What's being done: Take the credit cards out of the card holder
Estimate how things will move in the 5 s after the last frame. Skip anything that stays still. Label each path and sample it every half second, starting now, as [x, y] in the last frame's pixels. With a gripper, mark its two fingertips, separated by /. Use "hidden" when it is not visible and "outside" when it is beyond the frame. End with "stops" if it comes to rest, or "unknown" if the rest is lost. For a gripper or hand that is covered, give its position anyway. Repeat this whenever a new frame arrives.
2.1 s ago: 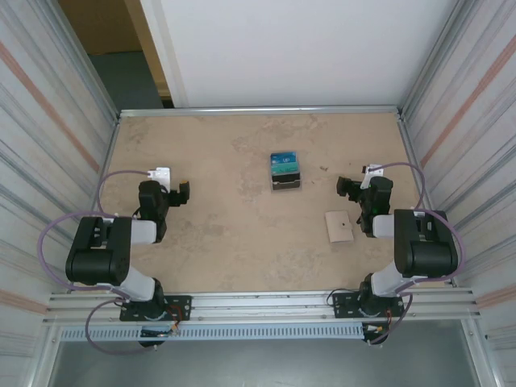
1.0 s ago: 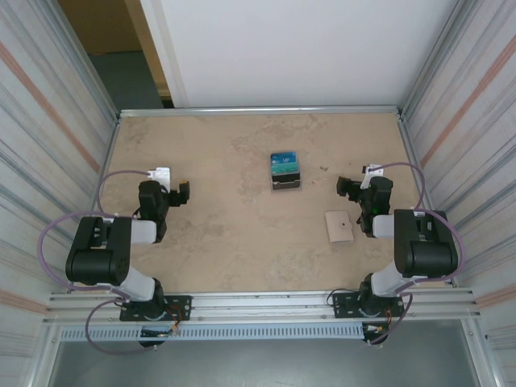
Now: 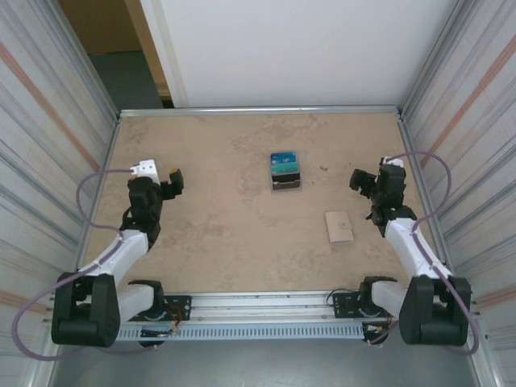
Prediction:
pink card holder: [339, 227] [339, 227] [339, 227] [337, 226] [327, 223] hidden [285, 195] [278, 192] [273, 188] [269, 190] [270, 201]
robot's left gripper: [145, 175]/[173, 170] [195, 179]/[224, 181] [198, 182]/[227, 184] [199, 181]/[228, 183] [183, 183]/[209, 175] [204, 179]/[228, 173] [256, 181]/[274, 185] [268, 187]/[278, 189] [271, 186]/[274, 187] [263, 186]/[264, 188] [265, 194]/[265, 196]
robot's right gripper: [362, 172]/[390, 182] [336, 206]/[363, 218] [327, 223]/[355, 231] [322, 227]/[349, 233] [313, 228]/[332, 230] [301, 221]/[318, 219] [284, 208]/[301, 203] [274, 204]/[291, 198] [267, 200]/[286, 193] [273, 190]/[296, 180] [287, 190]/[298, 182]

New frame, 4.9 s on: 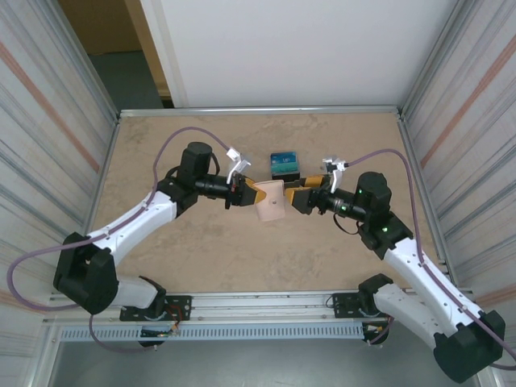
pink card holder: [269, 201] [272, 206] [274, 203] [277, 196] [274, 195] [271, 195] [266, 192] [260, 188] stops
robot's left gripper: [265, 193]/[265, 195] [267, 198]/[267, 200] [267, 196]/[267, 200] [258, 195]/[262, 203] [267, 203]/[269, 212] [270, 204]/[270, 207] [263, 200]/[264, 202] [257, 198]/[259, 200] stops
robot's right gripper: [288, 189]/[300, 180] [281, 192]/[287, 188] [274, 191]/[275, 190] [283, 180]/[284, 179] [279, 181]/[280, 180] [277, 182]/[278, 181] [280, 177]/[291, 178] [269, 185]/[278, 186] [260, 185]/[270, 186] stops

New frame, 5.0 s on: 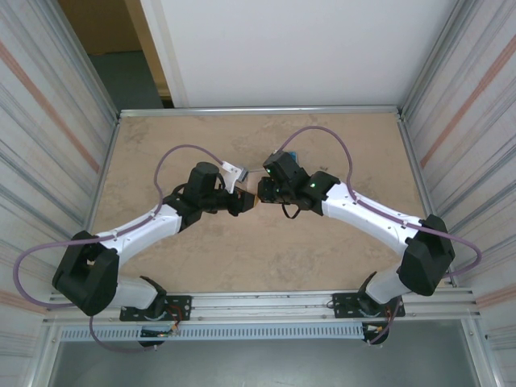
robot's right gripper: [263, 188]/[267, 188] [265, 188]/[265, 188] [266, 189]/[266, 189] [269, 190]/[270, 190] [272, 189]/[280, 191] [259, 186]/[279, 185] [270, 189]/[280, 185] [283, 188]/[290, 184] [281, 191]/[287, 187] [276, 192]/[280, 189] [276, 194]/[276, 194]

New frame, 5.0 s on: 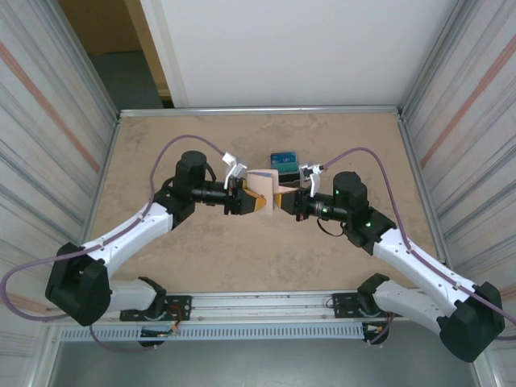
pink card holder: [263, 191] [270, 188] [270, 189] [271, 189] [268, 188] [270, 188] [272, 188] [276, 187] stops
robot's left gripper: [263, 194]/[265, 202] [267, 197]/[274, 208] [266, 198]/[271, 202] [264, 197]/[270, 202] [265, 198]/[266, 198] stops
robot's right gripper: [276, 194]/[276, 194] [282, 194]/[283, 194] [284, 194]/[285, 194] [286, 194]/[287, 194] [286, 194]/[287, 193] [280, 191]/[288, 190] [281, 190]/[287, 189] [288, 189]/[290, 189] [294, 188]/[296, 188] [286, 188]/[288, 188] [294, 187]/[296, 187]

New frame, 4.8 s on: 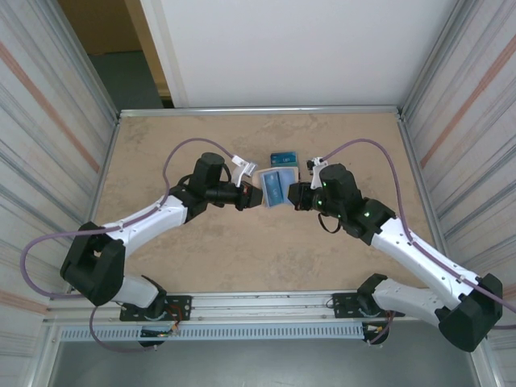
pink card holder: [277, 187] [277, 186] [277, 185] [277, 185] [275, 184] [272, 186] [276, 201] [279, 217] [278, 225] [274, 226] [272, 224]
blue credit card: [273, 189] [272, 188] [271, 187] [269, 186] [268, 186] [266, 187] [267, 202] [270, 217] [270, 224] [266, 225] [263, 223]
robot's left gripper: [268, 196]/[268, 196] [266, 196]/[272, 200] [267, 195]/[274, 201] [269, 193]/[274, 197] [268, 193]/[269, 194] [267, 192]/[268, 193] [263, 208]/[265, 208] [271, 225]/[273, 226] [270, 230]/[273, 230] [263, 232]/[266, 232] [263, 227]/[266, 227]
robot's right gripper: [290, 187]/[292, 187] [295, 186]/[297, 186] [295, 186]/[297, 186] [289, 186]/[291, 186] [291, 183]/[295, 183] [289, 182]/[291, 182] [297, 184]/[307, 186] [305, 193]/[328, 200] [312, 193]/[339, 201] [301, 196]/[327, 202] [286, 199]/[303, 205]

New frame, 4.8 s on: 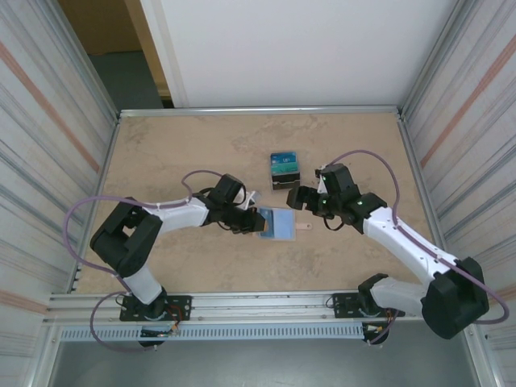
robot's left gripper: [265, 230]/[267, 229] [254, 229]/[262, 227] [237, 221]/[246, 221] [244, 219]/[250, 220] [251, 221]/[255, 222] stops
robot's right gripper: [291, 197]/[311, 203] [280, 203]/[292, 209] [275, 210]/[282, 214] [268, 220]/[273, 222] [268, 222]/[271, 223] [267, 220]/[270, 221] [268, 220]/[271, 221] [268, 219]/[270, 220] [267, 220]/[269, 221] [269, 221]/[269, 221] [274, 221]/[274, 221]

